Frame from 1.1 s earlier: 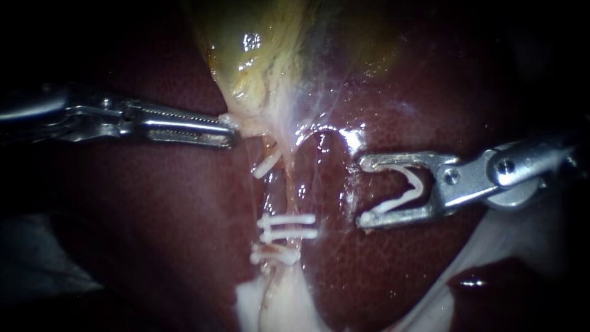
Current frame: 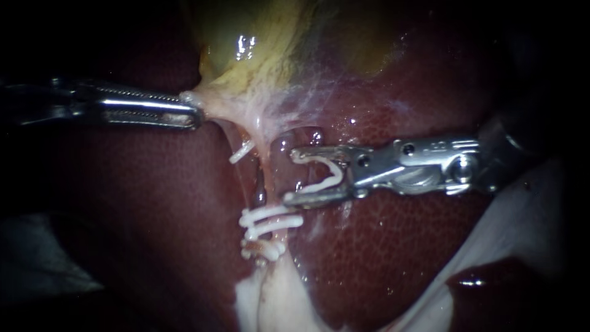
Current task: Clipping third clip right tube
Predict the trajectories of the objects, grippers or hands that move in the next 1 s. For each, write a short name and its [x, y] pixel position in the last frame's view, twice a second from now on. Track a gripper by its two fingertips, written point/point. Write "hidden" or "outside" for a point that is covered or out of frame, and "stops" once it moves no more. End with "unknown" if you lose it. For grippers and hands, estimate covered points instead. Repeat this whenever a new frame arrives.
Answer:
white surgical clip: [321, 173] [286, 179] [267, 189]
right gripper: [293, 155]/[286, 199] [256, 160]/[250, 202] [229, 172]/[231, 215]

